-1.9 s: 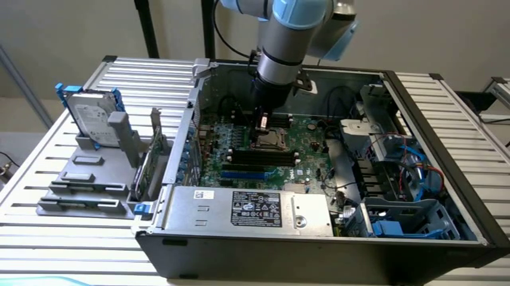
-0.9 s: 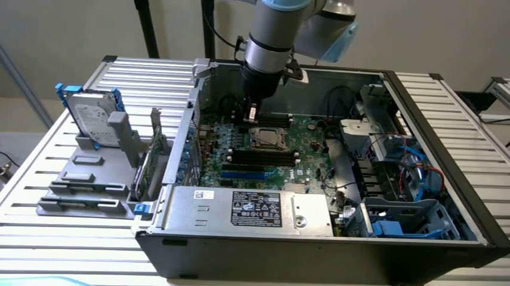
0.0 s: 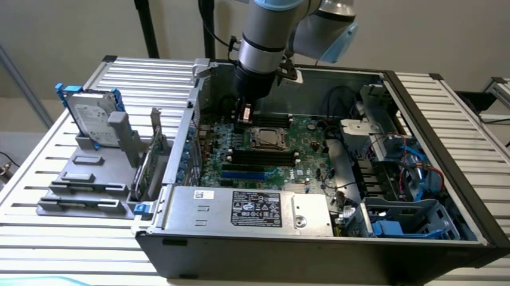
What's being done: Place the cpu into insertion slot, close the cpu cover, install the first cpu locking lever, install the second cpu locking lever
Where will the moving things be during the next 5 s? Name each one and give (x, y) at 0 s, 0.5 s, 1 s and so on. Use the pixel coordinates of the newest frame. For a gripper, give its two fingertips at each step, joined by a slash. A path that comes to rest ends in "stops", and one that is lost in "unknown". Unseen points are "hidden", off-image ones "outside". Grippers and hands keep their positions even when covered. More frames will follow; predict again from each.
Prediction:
gripper: (238, 134)/(238, 134) (238, 134)/(238, 134) (237, 134)/(237, 134) (235, 134)/(235, 133) (233, 131)/(233, 131) (233, 128)/(233, 128) (233, 126)/(233, 126) (234, 125)/(234, 125) stops

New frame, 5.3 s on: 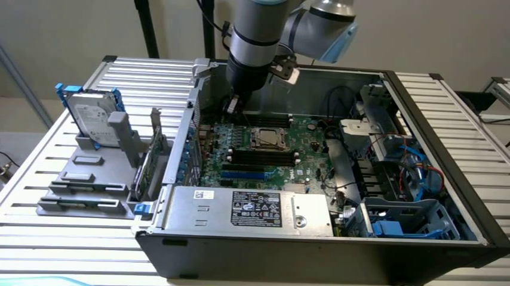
gripper: (235, 122)/(235, 121) (235, 121)/(235, 121) (232, 122)/(232, 122) (231, 123)/(231, 122) (231, 122)/(232, 122) (233, 119)/(233, 119) (234, 115)/(234, 115) (235, 111)/(235, 111) (236, 110)/(236, 110) (238, 110)/(238, 110) (240, 110)/(241, 110)

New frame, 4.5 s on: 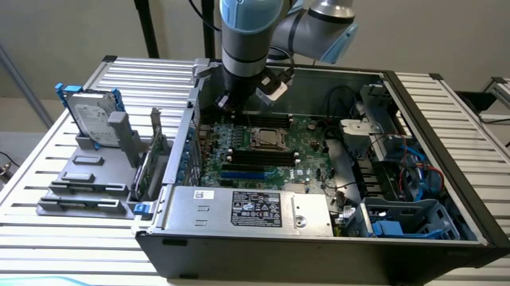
metal cpu locking lever: (248, 118) (249, 117) (251, 116) (254, 116) (257, 117) (260, 118) stops
gripper: (238, 110)/(238, 110) (240, 110)/(241, 110) (243, 110)/(243, 109) (247, 108)/(247, 108) (251, 108)/(251, 108) (252, 108)/(252, 108) (252, 109)/(253, 109) (252, 112)/(252, 112) (252, 116)/(252, 115) (252, 119)/(252, 119) (252, 122)/(252, 122)

